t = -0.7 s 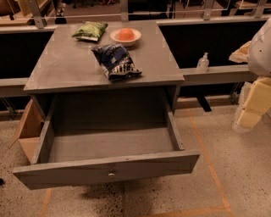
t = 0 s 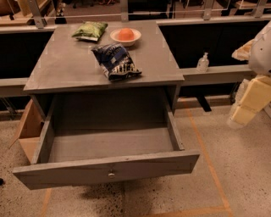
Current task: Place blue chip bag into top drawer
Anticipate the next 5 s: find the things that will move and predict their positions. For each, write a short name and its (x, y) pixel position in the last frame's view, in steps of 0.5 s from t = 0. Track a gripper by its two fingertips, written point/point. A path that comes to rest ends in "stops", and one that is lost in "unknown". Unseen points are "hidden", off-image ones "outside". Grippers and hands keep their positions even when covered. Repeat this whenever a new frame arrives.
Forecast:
blue chip bag: (115, 61) (115, 61) (115, 61) (115, 61) (115, 61) (115, 61) (115, 61) (115, 61) (116, 60) (114, 60) (108, 64)
robot gripper: (233, 55)/(232, 125) (220, 46)/(205, 103) (207, 37)/(178, 81) (187, 36)/(154, 71) (183, 36)/(150, 68) (173, 39)/(141, 67) (153, 42)/(122, 67) (135, 47)/(109, 68) (124, 54)/(106, 70) (116, 62)/(109, 70) (117, 62)/(111, 71)

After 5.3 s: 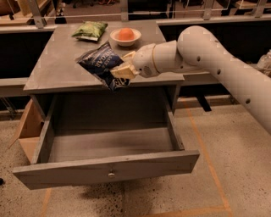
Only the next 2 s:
blue chip bag: (104, 66) (103, 81) (105, 97) (116, 114) (128, 131)
robot gripper: (118, 62)/(111, 72) (116, 73)/(111, 86) (116, 88)/(113, 101) (118, 85)/(119, 115) (120, 81)/(126, 129)

